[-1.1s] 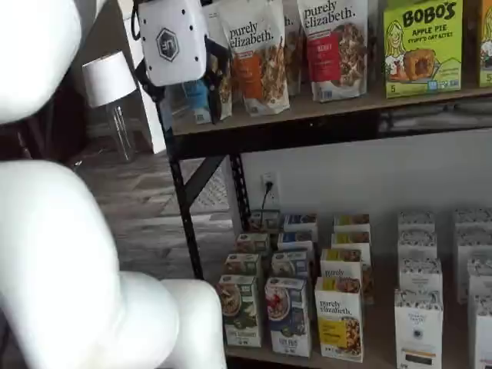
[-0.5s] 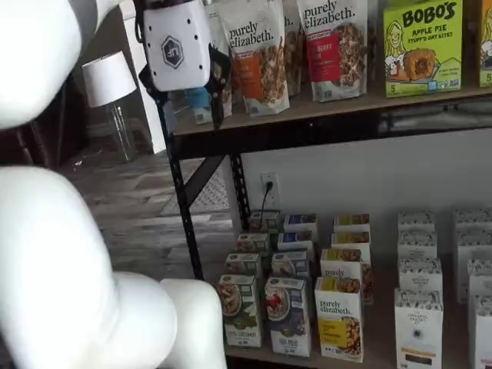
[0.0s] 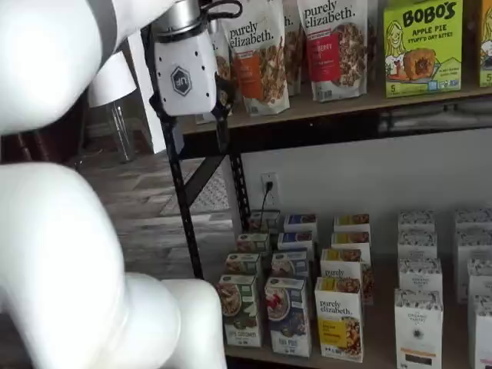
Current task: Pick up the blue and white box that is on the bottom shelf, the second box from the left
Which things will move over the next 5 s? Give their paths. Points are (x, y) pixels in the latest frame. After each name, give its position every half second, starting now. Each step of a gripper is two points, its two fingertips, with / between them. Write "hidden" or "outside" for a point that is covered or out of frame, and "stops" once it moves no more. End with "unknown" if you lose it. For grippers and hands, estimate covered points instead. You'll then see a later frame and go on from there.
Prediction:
gripper: (180, 146)/(222, 143) (188, 174)/(227, 173) (196, 207)/(233, 207) (200, 231)/(235, 231) (204, 245)/(238, 246) (209, 259)/(242, 260) (214, 273)/(246, 274) (225, 273)/(256, 275) (236, 277)/(267, 278) (243, 283)/(273, 283) (246, 284)/(275, 284)

